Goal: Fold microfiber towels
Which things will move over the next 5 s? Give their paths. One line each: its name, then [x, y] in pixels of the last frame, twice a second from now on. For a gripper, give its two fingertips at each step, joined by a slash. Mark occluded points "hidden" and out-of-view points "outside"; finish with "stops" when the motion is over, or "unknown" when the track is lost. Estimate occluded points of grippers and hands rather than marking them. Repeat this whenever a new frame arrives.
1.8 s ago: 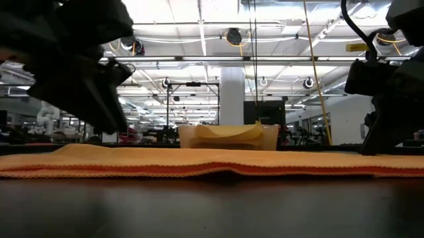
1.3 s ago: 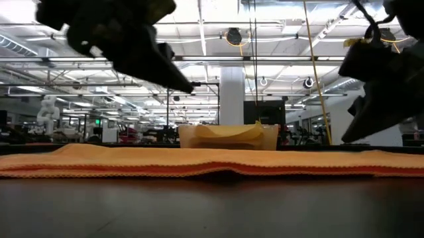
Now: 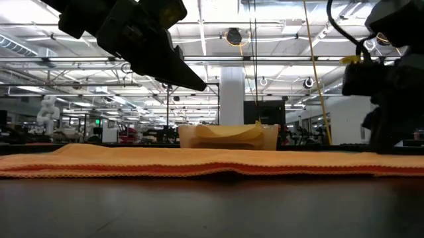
orange microfiber towel: [215, 161] [214, 161] [215, 157] [214, 153] [214, 149] [214, 147] [214, 146] [211, 140] [209, 139] [207, 139] [204, 139]
left gripper: [202, 90]/[206, 85] [203, 89]/[206, 85] [232, 96]/[235, 90] [263, 80]/[258, 83] [294, 64]/[282, 77] [306, 64]/[291, 77] [302, 75]/[295, 76] [295, 48]/[289, 48] [290, 45]/[285, 45] [288, 49]/[282, 48] [281, 49]/[276, 48]
right gripper: [380, 154]/[369, 151] [366, 154]/[359, 149] [333, 114]/[330, 111] [318, 92]/[317, 92] [303, 70]/[305, 72] [297, 64]/[299, 67] [301, 65]/[304, 68] [326, 90]/[324, 101] [328, 91]/[328, 112] [323, 85]/[325, 115] [320, 112]/[319, 127]

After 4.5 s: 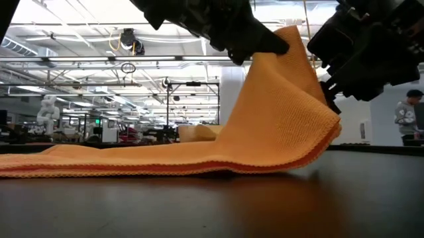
orange microfiber towel: [207, 139] [204, 139] [200, 138] [199, 138] [198, 134] [197, 131] [185, 120] [173, 109] [154, 105] [146, 110] [169, 119]
left gripper: [288, 49]/[282, 48] [281, 49]/[276, 48] [275, 44]/[270, 44] [272, 44]/[267, 43] [273, 28]/[267, 29] [273, 13]/[268, 15] outside outside outside outside outside
right gripper: [323, 85]/[325, 115] [320, 112]/[319, 127] [310, 103]/[307, 126] [313, 112]/[311, 120] [307, 89]/[306, 97] [301, 65]/[301, 73] outside outside outside outside [271, 17]/[275, 18]

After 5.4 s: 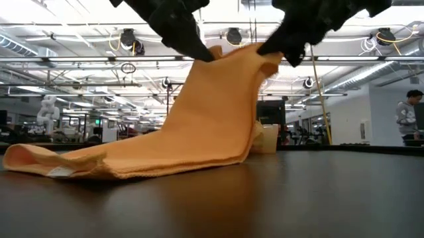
orange microfiber towel: [182, 132] [166, 133] [152, 135] [140, 135] [113, 144] [102, 141] [105, 138] [109, 137] [111, 135] [120, 133] [127, 129]
left gripper: [212, 59]/[212, 55] [188, 54]/[189, 50] [157, 57]/[159, 52] [124, 63]/[128, 56] [78, 87]/[89, 78] [78, 80]/[87, 71] [91, 72]/[97, 65] [98, 70]/[103, 63] [106, 65]/[110, 59] [114, 58]/[117, 53] [112, 50]/[115, 45]
right gripper: [258, 52]/[262, 53] [241, 55]/[246, 58] [214, 60]/[220, 62] [193, 63]/[201, 66] [211, 57]/[216, 63] [207, 54]/[203, 66] [183, 73]/[185, 102] [153, 80]/[168, 121] [157, 82]/[169, 103] [182, 73]/[188, 77] [197, 55]/[202, 59]

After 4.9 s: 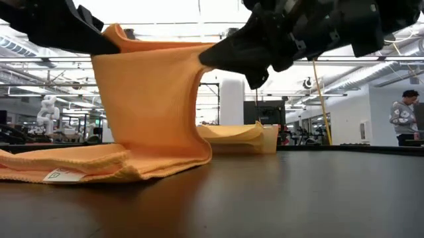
orange microfiber towel: [129, 130] [119, 134] [100, 140] [88, 148] [86, 157] [86, 159] [86, 159] [77, 156] [76, 156] [79, 157] [92, 156]
left gripper: [119, 51]/[121, 46] [85, 72]/[91, 66] [35, 98]/[48, 89] [7, 104]/[33, 95] [1, 106]/[42, 96] [57, 117]/[77, 113] [115, 124]/[121, 121] [96, 140]/[108, 139] [94, 141]/[109, 140] [93, 142]/[110, 140] [106, 135]/[118, 133]
right gripper: [199, 58]/[204, 61] [187, 66]/[193, 69] [187, 73]/[195, 67] [185, 74]/[189, 74] [175, 80]/[172, 98] [176, 120]/[178, 131] [187, 138]/[192, 155] [187, 141]/[190, 156] [171, 136]/[175, 152] [174, 126]/[182, 154] [175, 125]/[185, 146]

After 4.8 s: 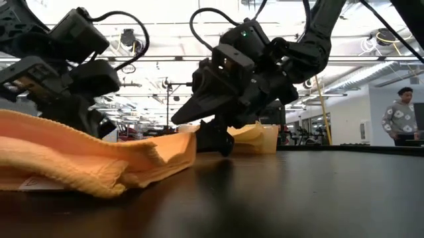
orange microfiber towel: [82, 157] [106, 155] [160, 132] [203, 106] [218, 95] [220, 100] [222, 108] [226, 111] [236, 119] [235, 124] [235, 125]
left gripper: [93, 142]/[110, 141] [126, 125]/[131, 122] [169, 87]/[172, 85] [198, 61]/[198, 60] [202, 58]/[203, 56] [201, 70]/[202, 68] [202, 85]/[203, 83] [202, 91]/[202, 87] [196, 97]/[193, 84] [188, 70]/[181, 55] [150, 52]/[144, 40]
right gripper: [172, 121]/[182, 149] [180, 130]/[188, 141] [203, 92]/[209, 95] [226, 63]/[230, 63] [235, 61]/[237, 60] [234, 74]/[237, 73] [234, 88]/[237, 87] [238, 95]/[241, 89] [251, 107]/[253, 80] [259, 86]/[265, 60] [286, 66]/[291, 50]

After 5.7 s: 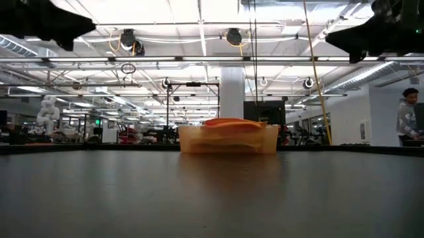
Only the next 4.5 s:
left gripper: [95, 27]/[92, 20] [106, 56]/[103, 50] stops
right gripper: [325, 39]/[329, 35] [324, 59]/[328, 56] stops

